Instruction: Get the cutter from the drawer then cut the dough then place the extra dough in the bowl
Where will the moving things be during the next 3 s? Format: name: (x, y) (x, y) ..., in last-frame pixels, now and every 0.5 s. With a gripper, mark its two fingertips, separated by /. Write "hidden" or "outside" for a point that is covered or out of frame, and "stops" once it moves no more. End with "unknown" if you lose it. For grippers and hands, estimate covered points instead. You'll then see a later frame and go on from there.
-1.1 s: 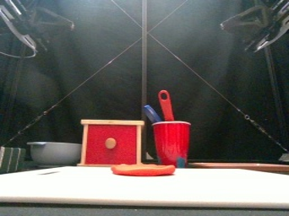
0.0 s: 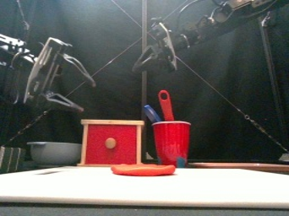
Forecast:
left gripper: (94, 86)/(83, 110) (104, 103)/(89, 125) (113, 119)/(94, 141) (118, 129)/(98, 149) (120, 133)/(101, 152) (118, 138)/(104, 150) (115, 141)/(105, 149)
right gripper: (133, 71)/(152, 78) (123, 92)/(139, 97) (114, 112)/(125, 116) (110, 121)/(119, 124) stops

